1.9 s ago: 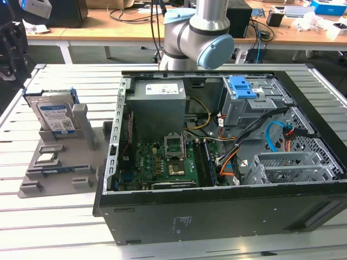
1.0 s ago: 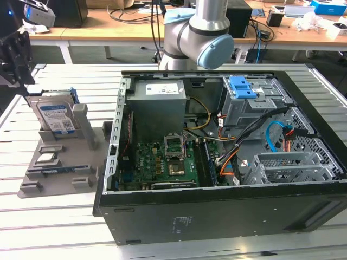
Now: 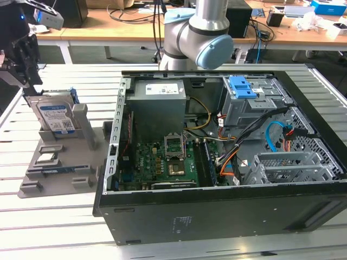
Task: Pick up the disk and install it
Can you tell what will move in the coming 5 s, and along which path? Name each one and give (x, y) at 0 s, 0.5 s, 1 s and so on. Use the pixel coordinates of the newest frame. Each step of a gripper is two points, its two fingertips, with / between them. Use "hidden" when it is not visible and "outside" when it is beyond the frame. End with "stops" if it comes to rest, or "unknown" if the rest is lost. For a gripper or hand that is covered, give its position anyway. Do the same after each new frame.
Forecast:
gripper: (38, 94)/(33, 103) (40, 94)/(36, 104) (42, 96)/(38, 106) (43, 100)/(40, 109) (46, 103)/(42, 113) (47, 107)/(44, 116) (49, 110)/(46, 120) (50, 111)/(46, 120) (49, 112)/(47, 120) (49, 111)/(46, 119) (47, 108)/(45, 116)

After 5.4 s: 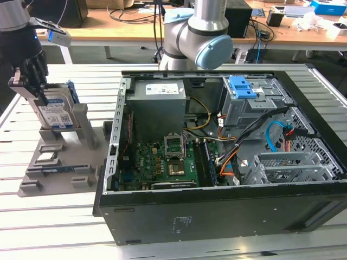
hard disk in blue caddy: (54, 108) (53, 105) (52, 102) (51, 98) (50, 94) (49, 91) (47, 87) (46, 82) (43, 76) (42, 73) (41, 69)
gripper: (46, 106)/(44, 113) (45, 103)/(42, 111) (43, 99)/(40, 107) (41, 94)/(38, 101) (38, 89)/(35, 97) (37, 85)/(34, 93) (35, 82)/(32, 90) (34, 78)/(30, 86) (31, 73)/(28, 81) (29, 69)/(26, 77) (28, 65)/(24, 73)

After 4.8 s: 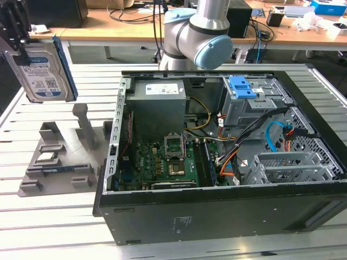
hard disk in blue caddy: (42, 71) (40, 66) (38, 61) (36, 56) (34, 51) (32, 43) (29, 36) (27, 29) (24, 19) (21, 12) (21, 10)
gripper: (28, 67)/(25, 74) (26, 62)/(22, 70) (24, 57)/(20, 65) (21, 52)/(17, 60) (19, 47)/(14, 54) (15, 40)/(11, 47) (12, 32)/(6, 39) (7, 22)/(2, 29) (4, 15)/outside outside outside

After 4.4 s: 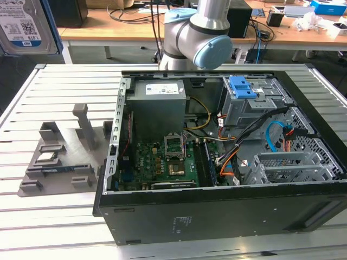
hard disk in blue caddy: (21, 12) (21, 11) (21, 9) (22, 8) (25, 8) (33, 8) (41, 8) (50, 8) (55, 8) (59, 8) (63, 8)
gripper: outside outside outside outside (2, 0)/outside outside/(4, 6) outside/(16, 6) outside/(24, 5) outside/(29, 5) outside/(34, 5) outside/(38, 5)

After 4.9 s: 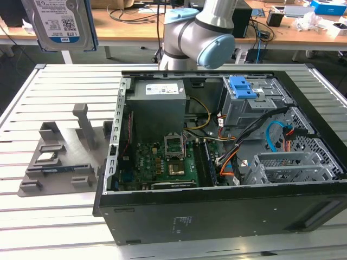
hard disk in blue caddy: (62, 8) (68, 8) (74, 8) (81, 8) (89, 8) (97, 8) (105, 8) (113, 8) (124, 8) (134, 8) (145, 8)
gripper: outside/(37, 5) outside/(42, 5) outside/(50, 5) outside/(58, 5) outside/(67, 4) outside/(78, 4) outside/(87, 4) outside/(96, 4) outside/(107, 4) outside/(122, 3) outside/(134, 3)

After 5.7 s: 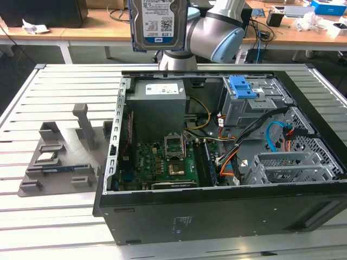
hard disk in blue caddy: (159, 8) (171, 8) (182, 8) (185, 8) (186, 9) (188, 13) (189, 17) (189, 20) (190, 24) (192, 28) (192, 30)
gripper: outside/(149, 3) outside/(160, 3) outside/(174, 2) outside/(176, 2) outside/(177, 4) (176, 2)/(178, 8) (177, 6)/(180, 12) (178, 10)/(181, 16) (179, 13)/(182, 21) (180, 17)/(183, 24) (181, 20)/(184, 28)

